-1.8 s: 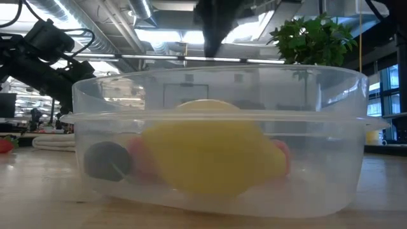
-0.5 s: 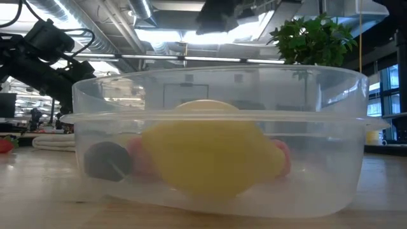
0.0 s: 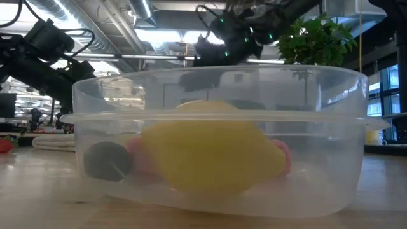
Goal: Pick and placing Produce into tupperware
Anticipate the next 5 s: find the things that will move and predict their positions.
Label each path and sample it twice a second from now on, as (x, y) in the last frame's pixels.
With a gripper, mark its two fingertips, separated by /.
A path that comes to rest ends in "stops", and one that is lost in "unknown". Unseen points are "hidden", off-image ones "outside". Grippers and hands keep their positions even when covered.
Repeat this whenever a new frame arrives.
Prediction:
robot's right gripper: (181, 83)/(186, 89) (189, 107)/(196, 113) (188, 117)/(199, 119) (181, 130)/(192, 130) (181, 148)/(194, 146) (182, 149)/(194, 147) (186, 149)/(192, 148) (186, 149)/(192, 148) (179, 120)/(184, 120) (185, 36)/(189, 40) outside

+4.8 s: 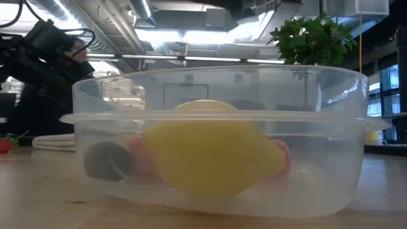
robot's right gripper: outside outside (215, 33)/(210, 50) (224, 107)/(218, 118) (226, 122)/(219, 132) (226, 122)/(219, 132) (226, 122)/(219, 133) (232, 119)/(221, 135) (233, 117)/(220, 136) (211, 18)/(202, 54) (164, 20)/(167, 34)

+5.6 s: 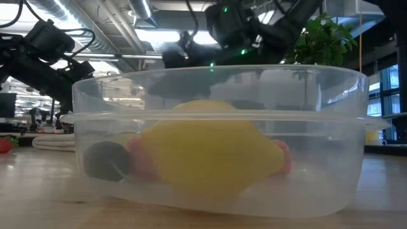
robot's right gripper: (150, 92)/(161, 95) (156, 133)/(168, 131) (156, 133)/(168, 133) (158, 142)/(170, 142) (147, 152)/(159, 151) (148, 158)/(156, 156) (149, 160)/(158, 159) (147, 161)/(157, 159) (152, 161)/(161, 159) (154, 162)/(161, 161) (155, 164)/(162, 163)

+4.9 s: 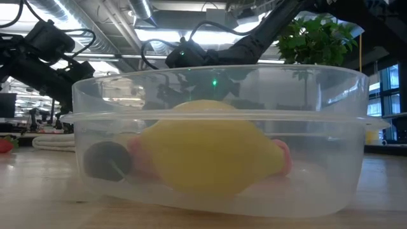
robot's right gripper: (154, 164)/(163, 163) (155, 164)/(162, 163) (169, 131)/(175, 132) (163, 81)/(169, 89) (178, 64)/(185, 83) (191, 120)/(197, 134) (194, 126)/(200, 140) (195, 126)/(199, 139) (190, 112)/(197, 135) outside (304, 7)/(290, 23)

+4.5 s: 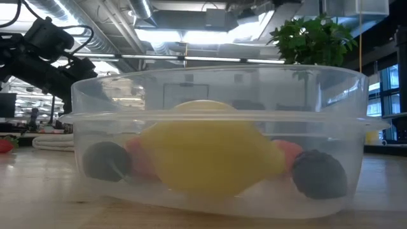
robot's left gripper: (110, 113)/(117, 109) (110, 113)/(117, 109) (115, 104)/(121, 99) (117, 99)/(123, 94) (128, 73)/(121, 63) (144, 29)/(132, 16) (163, 34)/(144, 14) (156, 83)/(143, 71) (141, 124)/(131, 120) (134, 144)/(125, 145) (136, 148)/(128, 150)
robot's right gripper: outside (304, 7)/(290, 23) (305, 53)/(300, 58) (326, 43)/(319, 51) (327, 45)/(319, 52) (325, 48)/(319, 54) (325, 53)/(319, 58) (325, 58)/(319, 63) (326, 61)/(320, 66) (326, 64)/(320, 69) (326, 64)/(320, 69)

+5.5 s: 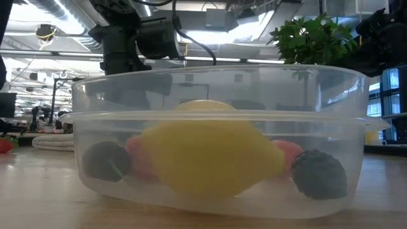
yellow pear: (129, 144) (161, 89) (199, 45) (238, 44) (243, 85) (245, 116) (245, 118) (284, 150) (288, 150) stops
robot's left gripper: (135, 148)/(129, 150) (147, 123)/(141, 121) (216, 42)/(201, 26) (252, 63)/(231, 47) (256, 107)/(231, 96) (251, 143)/(222, 133) (250, 144)/(223, 132) (257, 110)/(226, 85) (217, 69)/(210, 59) (158, 98)/(161, 96) (110, 121)/(113, 123)
robot's right gripper: (327, 70)/(321, 75) (327, 67)/(321, 72) (327, 67)/(321, 72) (329, 74)/(323, 80) (332, 84)/(326, 89) stops

